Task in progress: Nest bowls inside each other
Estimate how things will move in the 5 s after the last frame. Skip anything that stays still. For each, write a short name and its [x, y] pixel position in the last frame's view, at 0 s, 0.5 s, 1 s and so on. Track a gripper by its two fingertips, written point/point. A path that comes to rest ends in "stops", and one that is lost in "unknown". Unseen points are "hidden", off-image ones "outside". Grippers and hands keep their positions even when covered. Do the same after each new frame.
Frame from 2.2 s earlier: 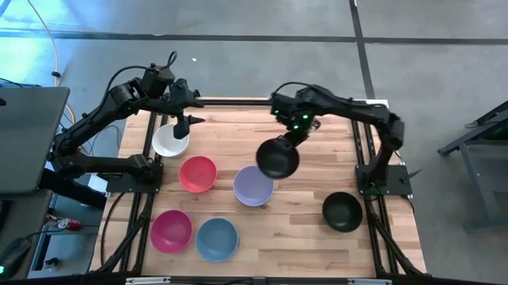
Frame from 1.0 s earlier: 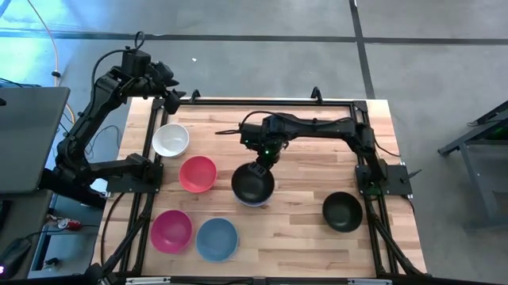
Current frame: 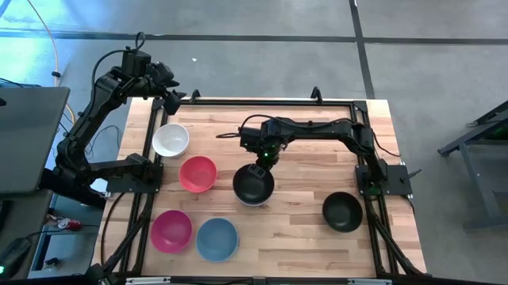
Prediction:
white bowl: [171, 140] [171, 140] [171, 140] [171, 140] [171, 140] [171, 140] [171, 140] [171, 140] [171, 140] [176, 140] [182, 140]
robot's left gripper: [180, 85]/[186, 94] [179, 85]/[186, 94] [180, 85]/[186, 95] [182, 87]/[188, 96] [182, 88]/[188, 97] [175, 103]/[181, 112] [176, 112]/[180, 121] [177, 116]/[180, 125] [176, 122]/[178, 131] [179, 122]/[181, 130] [182, 124]/[184, 127]
robot's right gripper: [265, 170]/[265, 170] [268, 168]/[268, 168] [263, 171]/[267, 167] [256, 167]/[260, 161] [261, 153]/[265, 146] [270, 147]/[271, 140] [275, 153]/[274, 145] [277, 155]/[274, 147] [276, 156]/[273, 147] stops

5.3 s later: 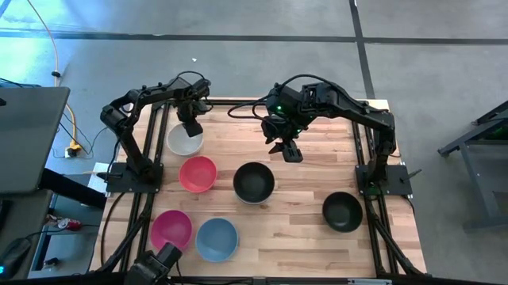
white bowl: [185, 139] [187, 138] [187, 138] [187, 138] [187, 138] [187, 138] [193, 134] [200, 131] [206, 127] [214, 139] [222, 151]
robot's left gripper: [187, 125]/[189, 128] [193, 117]/[195, 121] [189, 115]/[191, 121] [183, 116]/[185, 122] [185, 121]/[187, 127] [184, 122]/[186, 125] [185, 124]/[185, 124] [194, 113]/[194, 113] [200, 114]/[200, 114] [210, 123]/[210, 123] [219, 136]/[219, 136]
robot's right gripper: [270, 153]/[267, 145] [269, 150]/[266, 142] [268, 151]/[266, 142] [268, 151]/[266, 143] [269, 156]/[266, 147] [266, 155]/[264, 146] [265, 154]/[262, 146] [269, 154]/[267, 145] [282, 137]/[281, 129] [307, 106]/[307, 96] [312, 102]/[312, 92]

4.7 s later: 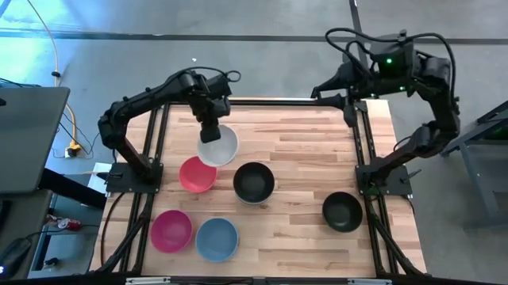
white bowl: [217, 146] [225, 155] [248, 164] [251, 176] [252, 180] [256, 180] [254, 180] [249, 177] stops
robot's left gripper: [215, 129]/[215, 129] [224, 138]/[224, 138] [251, 146]/[251, 146] [252, 156]/[252, 156] [254, 160]/[254, 160] [257, 160]/[257, 160] [256, 161]/[256, 161] [248, 158]/[248, 158] [249, 158]/[249, 160] [252, 150]/[250, 161] [232, 133]/[231, 145]
robot's right gripper: [314, 102]/[315, 91] [311, 103]/[311, 93] [317, 104]/[317, 94] [326, 96]/[328, 86] [325, 97]/[327, 87] [325, 97]/[326, 86] [324, 96]/[326, 86] [325, 96]/[326, 86] [314, 102]/[316, 93] [310, 105]/[311, 96] [321, 119]/[322, 112]

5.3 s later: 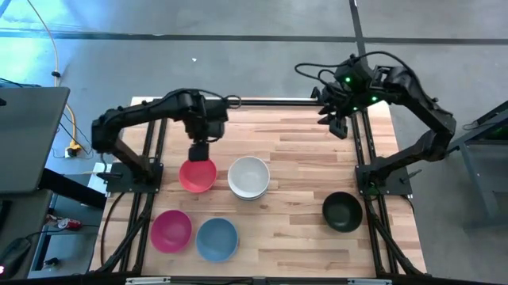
red bowl: [198, 174] [198, 174] [198, 174] [198, 174] [198, 174] [197, 173] [197, 171] [197, 166] [204, 161] [221, 164] [241, 168]
robot's left gripper: [204, 140]/[204, 150] [197, 141]/[197, 149] [197, 146]/[197, 154] [196, 152]/[196, 160] [197, 156]/[197, 158] [197, 157]/[197, 158] [195, 157]/[195, 157] [194, 149]/[194, 149] [198, 141]/[198, 141] [220, 144]/[220, 144] [241, 150]/[241, 150]
robot's right gripper: [318, 123]/[319, 115] [310, 132]/[311, 125] [304, 130]/[304, 123] [301, 127]/[301, 120] [301, 127]/[301, 120] [301, 128]/[301, 120] [301, 128]/[301, 120] [301, 128]/[302, 120] [302, 129]/[302, 121] [307, 130]/[308, 123] [312, 128]/[312, 121]

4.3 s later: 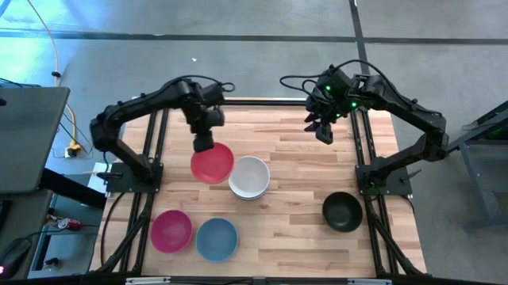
red bowl: [212, 163] [235, 166] [244, 173] [248, 171] stops
robot's left gripper: [210, 144]/[210, 144] [236, 144]/[236, 144] [244, 153]/[244, 153] [249, 152]/[249, 152] [250, 153]/[250, 153] [248, 156]/[248, 156] [252, 151]/[251, 157] [245, 135]/[244, 144] [237, 111]/[237, 120] stops
robot's right gripper: [304, 130]/[305, 123] [309, 131]/[309, 123] [317, 125]/[318, 117] [320, 124]/[320, 116] [319, 124]/[320, 116] [319, 125]/[320, 117] [319, 124]/[320, 117] [333, 135]/[335, 128] [332, 143]/[336, 138] [345, 175]/[349, 170] [347, 176]/[349, 172]

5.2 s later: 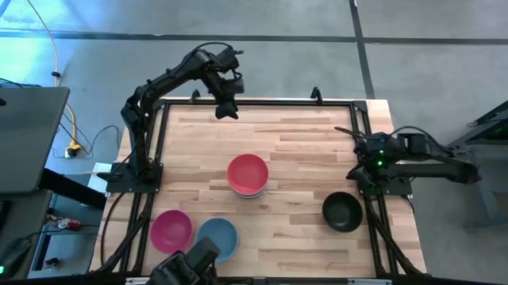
black bowl: [342, 211] [342, 211] [342, 211] [342, 211] [338, 210] [334, 208] [329, 205] [318, 195] [311, 175] [296, 161] [272, 154]
robot's left gripper: [238, 112]/[237, 119] [242, 112]/[242, 119] [244, 114]/[244, 121] [244, 115]/[244, 122] [244, 115]/[244, 123] [244, 115]/[244, 123] [241, 116]/[241, 123] [227, 106]/[228, 114] [212, 95]/[214, 103] [204, 95]/[206, 103] [189, 105]/[191, 114]
robot's right gripper: [346, 178]/[348, 175] [342, 187]/[344, 183] [339, 191]/[339, 186] [336, 193]/[336, 187] [334, 195]/[335, 189] [332, 193]/[332, 192] [331, 188]/[331, 188] [327, 182]/[327, 182] [324, 163]/[324, 163] [317, 149]/[317, 149] [287, 143]/[287, 143]

